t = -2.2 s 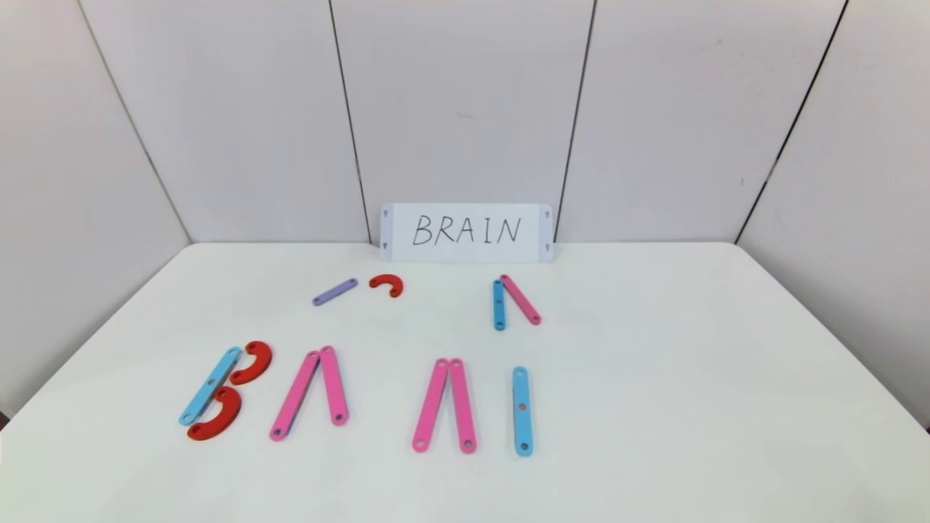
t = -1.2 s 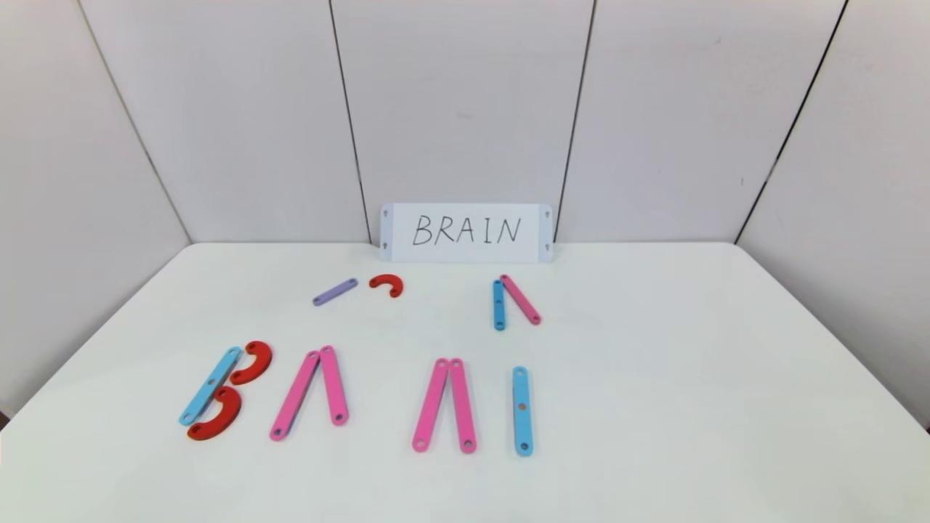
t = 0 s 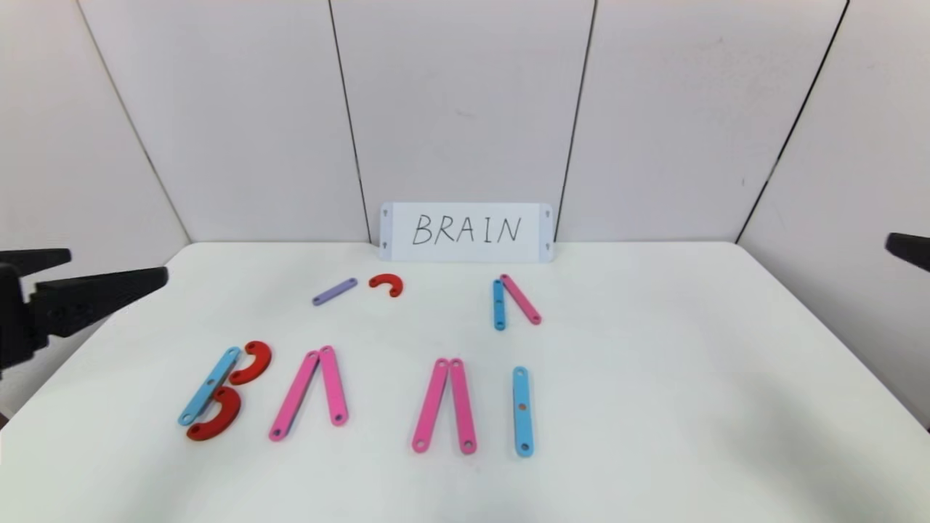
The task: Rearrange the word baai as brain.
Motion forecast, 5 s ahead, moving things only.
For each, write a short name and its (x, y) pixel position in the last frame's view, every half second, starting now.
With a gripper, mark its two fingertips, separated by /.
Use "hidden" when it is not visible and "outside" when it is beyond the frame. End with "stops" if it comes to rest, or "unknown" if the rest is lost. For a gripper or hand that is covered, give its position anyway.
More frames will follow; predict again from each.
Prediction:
pink strip with blue underside: (295, 395) (295, 395) (295, 395) (295, 395) (295, 395) (295, 395) (295, 395) (291, 395) (285, 395) (278, 355) (269, 296)
robot's left gripper: (76, 261)/(165, 276) (192, 281)/(264, 298) (215, 334)/(284, 357) (233, 372)/(300, 391) (238, 384)/(304, 401) (246, 382)/(311, 395) (249, 386)/(313, 397) (269, 395)/(296, 399) (279, 397)/(288, 399) (274, 370)/(284, 371) (262, 301)/(272, 301)
robot's right gripper: (899, 236)/outside (722, 261)/(786, 248) (668, 287)/(724, 275) (658, 297)/(713, 285) (658, 299)/(714, 287) (658, 301)/(713, 289) stops

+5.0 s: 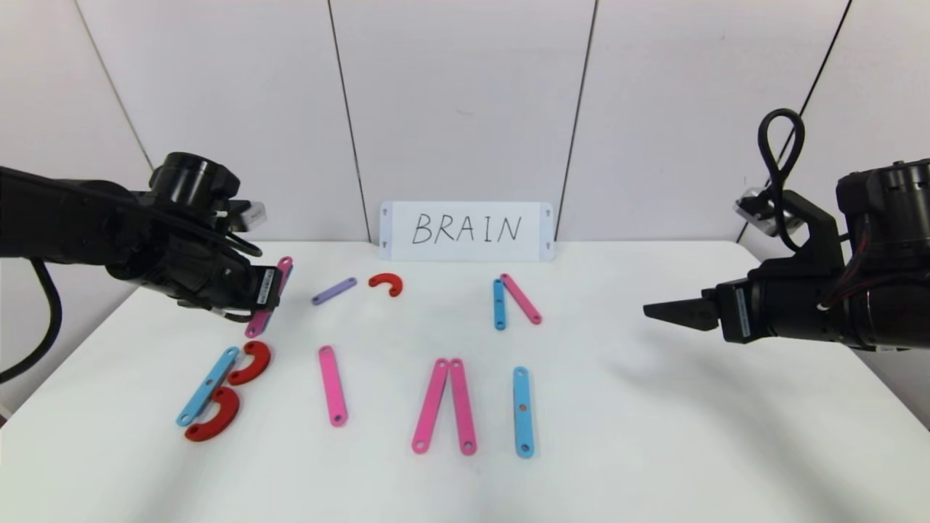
robot's left gripper: (262, 301)/(272, 301) (259, 283)/(268, 283) (263, 286)/(271, 286) (270, 294)/(277, 294) (272, 296)/(282, 297) (254, 293)/(297, 295) (234, 292)/(289, 290) (246, 324)/(316, 316) (271, 352)/(343, 344) (280, 368)/(351, 356) (288, 374)/(353, 363)

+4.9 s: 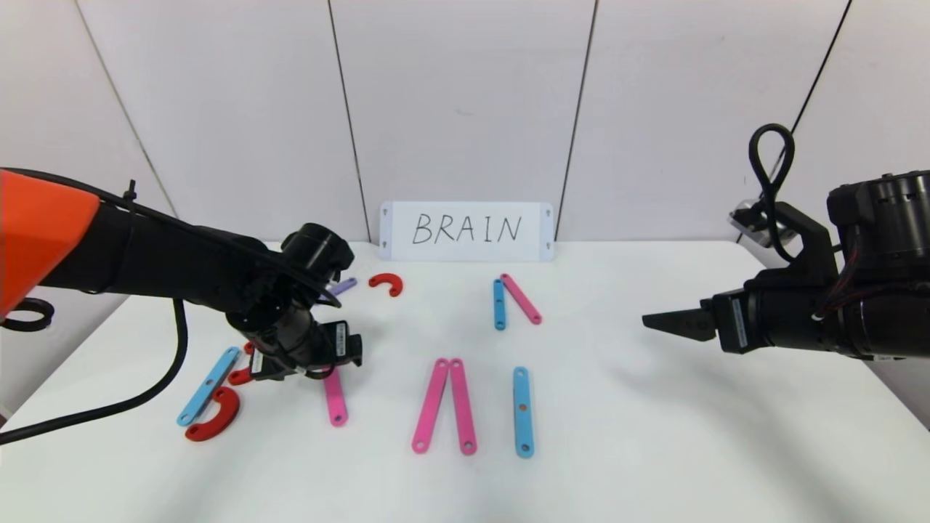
pink strip: (333, 385) (331, 386) (323, 386) (333, 358) (362, 311) (392, 301) (424, 298) (448, 302) (455, 306) stops
robot's left gripper: (285, 372)/(354, 361) (305, 375)/(340, 369) (319, 375)/(329, 373) (324, 340)/(334, 338) (358, 293)/(367, 293) (392, 283)/(400, 283) (424, 281)/(432, 282) (451, 289)/(459, 289) (454, 295)/(462, 296) (441, 292)/(477, 294) (423, 276)/(476, 278)
robot's right gripper: (654, 317)/(709, 305) (654, 318)/(708, 305) (654, 318)/(708, 306) (654, 318)/(708, 305) (659, 314)/(714, 303) (676, 300)/(726, 294) (674, 306)/(724, 299) stops

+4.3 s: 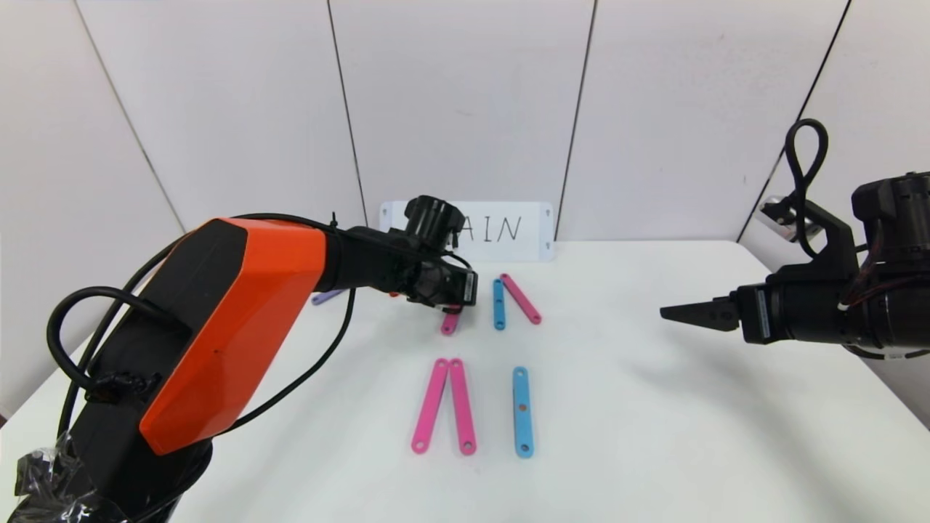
robot's left gripper: (450, 293)/(468, 294) (434, 286)/(483, 287) (407, 268)/(463, 273) (354, 274)/(417, 285) (286, 297)/(354, 306) (263, 291)/(334, 297) (240, 327)/(312, 330) (235, 339)/(307, 342) (233, 343)/(305, 347) (227, 330)/(299, 332) (228, 280)/(292, 277)
robot's right gripper: (672, 309)/(721, 303) (672, 310)/(721, 303) (670, 311)/(719, 303) (666, 315)/(715, 306) (663, 321)/(712, 312) (664, 322)/(713, 313) (659, 327)/(708, 315) (654, 333)/(702, 320) (649, 337)/(697, 323) (642, 338)/(690, 323) (634, 337)/(681, 322)

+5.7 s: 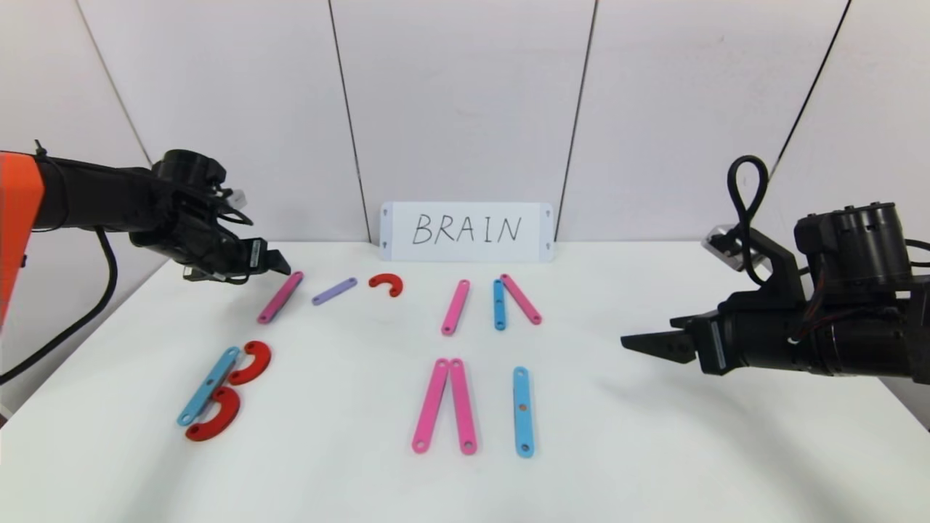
pink strip with blue underside: (280, 296) (280, 296) (280, 296) (280, 296) (280, 296) (278, 297) (272, 295) (273, 300) (285, 334) (296, 360) (303, 373)
robot's left gripper: (230, 279)/(286, 272) (241, 293)/(293, 288) (242, 297)/(295, 294) (247, 296)/(300, 295) (249, 297)/(301, 296) (263, 297)/(289, 296) (271, 296)/(279, 295) (262, 289)/(271, 288) (267, 336)/(277, 336) (295, 366)/(305, 366) (307, 377)/(317, 377)

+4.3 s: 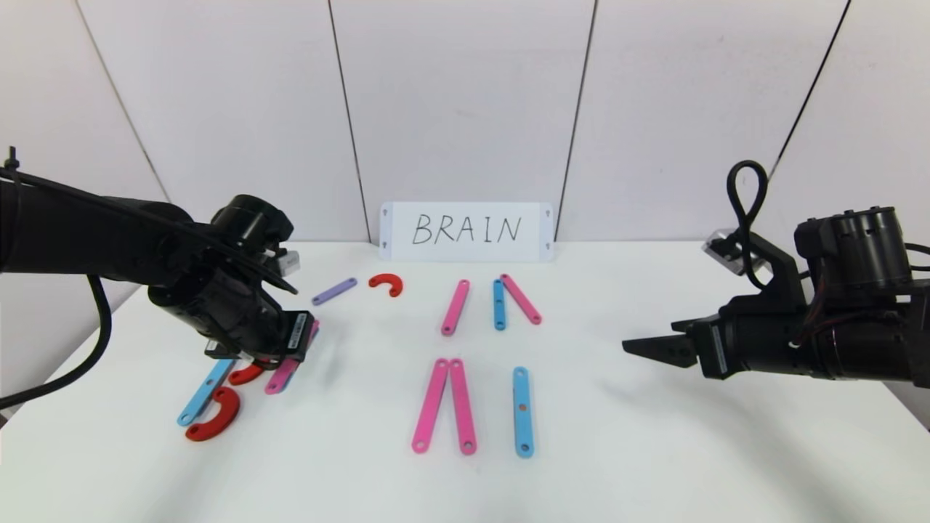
pink strip with blue underside: (294, 356) (301, 368) (308, 381) (313, 391) stops
robot's left gripper: (289, 359)/(299, 359) (306, 375)/(316, 375) (308, 388)/(318, 388) (308, 391)/(319, 391) (299, 391)/(330, 392) (287, 377)/(354, 377) (303, 307)/(367, 303) (333, 286)/(392, 281) (359, 277)/(412, 269) (366, 285)/(417, 276) (370, 283)/(408, 276)

